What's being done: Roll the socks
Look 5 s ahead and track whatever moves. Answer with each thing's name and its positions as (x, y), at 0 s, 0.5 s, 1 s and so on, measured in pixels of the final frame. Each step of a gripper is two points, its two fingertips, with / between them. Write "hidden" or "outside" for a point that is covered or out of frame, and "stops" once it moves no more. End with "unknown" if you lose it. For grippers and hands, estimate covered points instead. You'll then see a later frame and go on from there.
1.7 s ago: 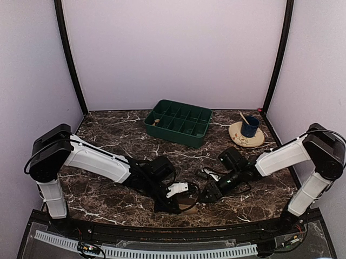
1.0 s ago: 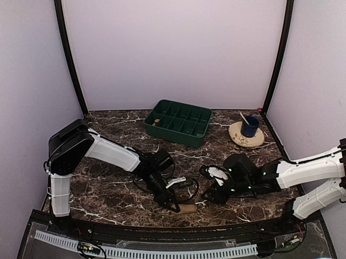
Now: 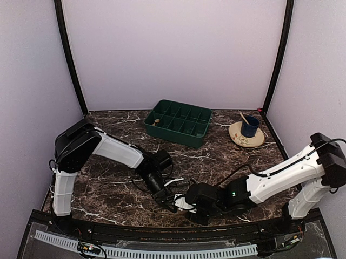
robot's left gripper: (174, 212)/(174, 212) (174, 212)/(174, 213) (173, 210)/(174, 211) (165, 199)/(168, 201) (155, 189)/(159, 193) (164, 191)/(167, 199) (171, 201)/(171, 211) (176, 203)/(175, 214) (180, 207)/(178, 218) (185, 207)/(183, 218) (186, 210)/(185, 214)
robot's right gripper: (184, 215)/(187, 206) (185, 212)/(185, 209) (184, 211)/(184, 210) (183, 210)/(183, 208) (184, 208)/(184, 207) (184, 209)/(184, 208) (185, 210)/(186, 210) (186, 212)/(187, 212) (187, 212)/(187, 212) stops

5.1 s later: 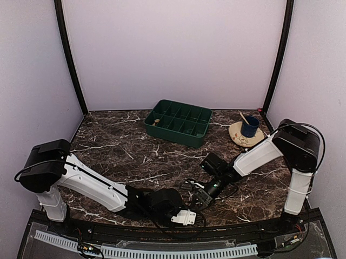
tan sock: hidden hidden hidden (189, 205) (174, 188) (170, 150) (166, 115) (168, 113) (168, 113) (167, 114) (165, 127)
green divided tray: (178, 123) (178, 123) (178, 123) (178, 123) (178, 123) (178, 123) (178, 123) (178, 123) (178, 124) (180, 130) (184, 141)
robot's left gripper: (186, 211)/(186, 214) (187, 210)/(187, 214) (191, 209)/(190, 212) (187, 205)/(187, 208) (179, 187)/(179, 189) (170, 135)/(172, 137) (164, 115)/(166, 116) (165, 115)/(167, 116) (165, 113)/(167, 114) (163, 115)/(165, 116) (162, 128)/(164, 129)
robot's right gripper: (189, 214)/(189, 214) (190, 213)/(191, 213) (199, 205)/(201, 205) (202, 195)/(206, 195) (203, 189)/(208, 189) (204, 172)/(210, 171) (197, 136)/(204, 135) (184, 125)/(191, 123) (184, 130)/(189, 128) (180, 137)/(186, 136) (177, 155)/(183, 153)

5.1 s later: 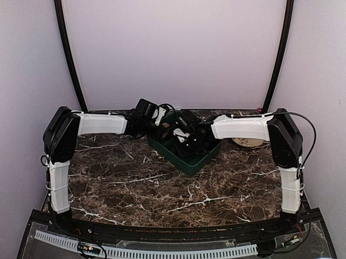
tan sock: (165, 130) (168, 131) (170, 133) (169, 135) (170, 135) (171, 135) hidden hidden hidden (166, 142) (166, 142)
robot's left gripper: (162, 131)/(164, 132) (168, 134)/(170, 135) (166, 133)/(168, 134) (166, 137)/(168, 139) (167, 137)/(169, 139) (167, 139)/(169, 140) (168, 142)/(170, 143) (167, 144)/(169, 145) (166, 142)/(171, 145) (165, 141)/(171, 144) (165, 122)/(171, 125)
robot's right gripper: (177, 156)/(183, 154) (181, 150)/(188, 148) (186, 142)/(193, 139) (190, 140)/(197, 138) (196, 144)/(203, 142) (196, 142)/(204, 140) stops

